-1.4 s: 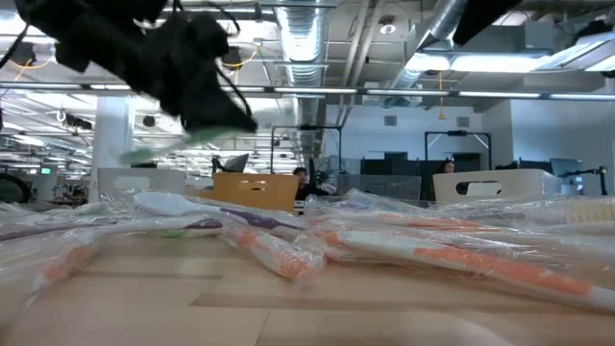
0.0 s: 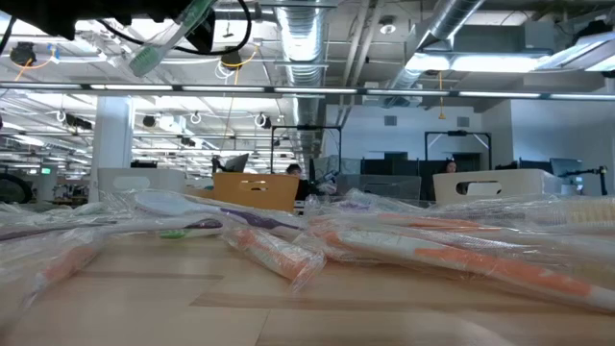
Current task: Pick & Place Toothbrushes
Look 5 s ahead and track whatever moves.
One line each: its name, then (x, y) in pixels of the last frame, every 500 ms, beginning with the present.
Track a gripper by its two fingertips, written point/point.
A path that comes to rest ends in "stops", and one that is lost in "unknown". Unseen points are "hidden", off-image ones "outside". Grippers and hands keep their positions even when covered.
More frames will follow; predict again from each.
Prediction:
green wrapped toothbrush: (183, 24) (179, 24) (175, 24) (175, 25) (253, 61) (383, 64) (440, 81) (477, 104) (513, 127) (500, 147) (478, 163)
robot's left gripper: outside outside outside outside outside outside outside (235, 4)/outside (234, 10)/outside stops
robot's right gripper: outside outside outside outside outside outside (461, 35)/(462, 35) (463, 57)/(464, 56) (507, 87)/(508, 87) (495, 112)/(496, 111) (458, 132)/(459, 131)

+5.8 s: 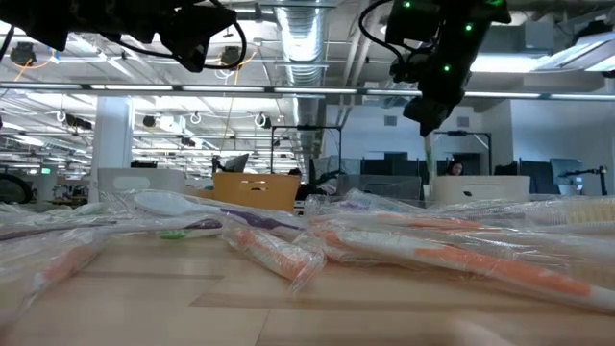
green wrapped toothbrush: (431, 170) (445, 175) (448, 168) (450, 167) (452, 174) (452, 176) hidden hidden hidden hidden hidden
robot's left gripper: (234, 17)/outside (234, 20)/outside (233, 21)/outside (233, 23)/(216, 1) (233, 22)/(216, 0) (233, 22)/(216, 1) (233, 23)/(216, 1) (233, 25)/(216, 3) (230, 34)/(213, 14) stops
robot's right gripper: (421, 132)/(422, 131) (436, 142)/(437, 141) (444, 129)/(445, 128) (458, 136)/(459, 136) (455, 141)/(457, 140) (458, 149)/(464, 148) (452, 153)/(471, 149) (432, 127)/(450, 122) (466, 46)/(460, 76) (570, 127)/(572, 138) (573, 189)/(584, 180)

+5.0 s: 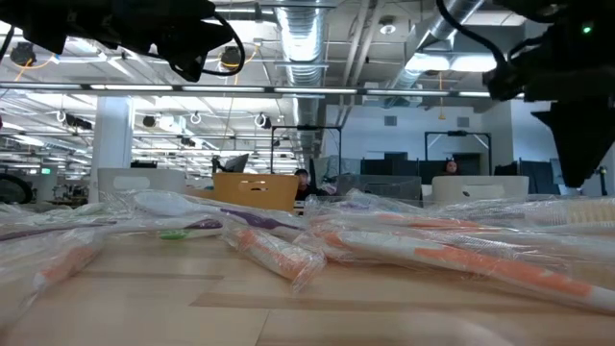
robot's left gripper: (231, 35)/(214, 14) (231, 35)/(214, 14) (230, 35)/(214, 14) (231, 35)/(214, 15) (230, 37)/(213, 17) (230, 38)/(213, 18) (230, 38)/(212, 18) (230, 39)/(213, 19) (230, 38)/(213, 18) (230, 38)/(213, 19) (235, 45)/(222, 28)
robot's right gripper: (573, 189)/(584, 180) (566, 192)/(578, 185) (548, 192)/(564, 185) (551, 219)/(564, 205) (541, 226)/(555, 211) (533, 227)/(548, 214) (530, 230)/(546, 218) (534, 239)/(549, 226) (536, 234)/(541, 229) (536, 230)/(536, 230) (493, 161)/(493, 161)

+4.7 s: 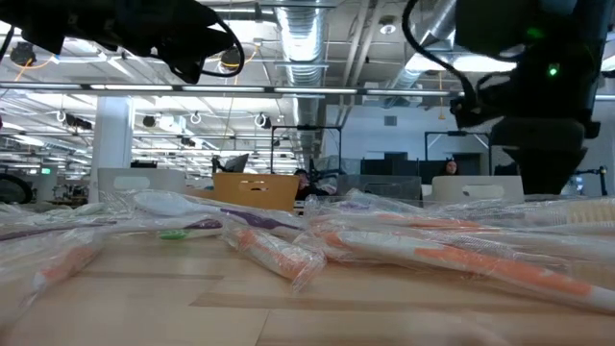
blue wrapped toothbrush: hidden hidden (380, 41) (368, 33) (359, 36) (355, 34) (347, 33) (329, 38) (317, 42) (311, 45) (309, 50)
robot's left gripper: (233, 42)/(218, 24) (236, 42)/(222, 25) outside outside outside outside outside outside outside outside outside
robot's right gripper: (531, 215)/(531, 215) (427, 94)/(427, 94) (352, 15)/(352, 15) outside (334, 5)/(334, 5) (333, 5)/(333, 5) outside (305, 10)/(305, 10) (300, 22)/(300, 22) (297, 28)/(297, 28) (293, 31)/(295, 33)

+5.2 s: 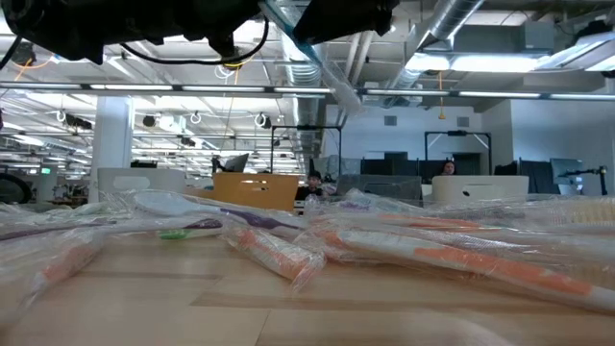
blue wrapped toothbrush: (309, 52) (269, 82) (231, 87) (193, 93) (169, 123) (153, 152) (161, 168) (176, 181) stops
robot's left gripper: outside (243, 19)/(243, 18) (219, 44)/(219, 44) (208, 52)/(209, 52) (192, 92)/(193, 92) (183, 132)/(184, 132) (183, 161)/(184, 161) (184, 161)/(190, 159) (224, 88)/(231, 77) (271, 44)/(265, 24) (268, 52)/(257, 31)
robot's right gripper: (297, 35)/(302, 42) (352, 77)/(363, 89) (401, 95)/(405, 101) (417, 107)/(421, 109) (413, 105)/(419, 108) (403, 106)/(410, 106) (403, 105)/(410, 106) (405, 106)/(411, 106) (454, 114)/(451, 117) (517, 122)/(496, 126) (607, 129)/(585, 117)

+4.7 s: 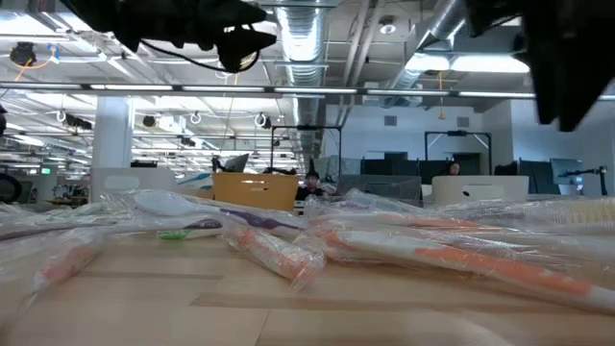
robot's left gripper: (274, 41)/(264, 20) (265, 58)/(253, 37) (261, 68)/(247, 48) (260, 65)/(245, 44) (260, 60)/(243, 39) (260, 60)/(243, 39) (259, 57)/(242, 34) (259, 57)/(242, 34) (259, 57)/(242, 34) (252, 72)/(234, 51) (253, 69)/(235, 49)
robot's right gripper: (573, 130)/(551, 123) outside outside outside outside outside/(612, 233) (612, 235)/(588, 229) (599, 232)/(573, 223) (559, 233)/(534, 228) (582, 259)/(556, 251) (573, 252)/(571, 252)

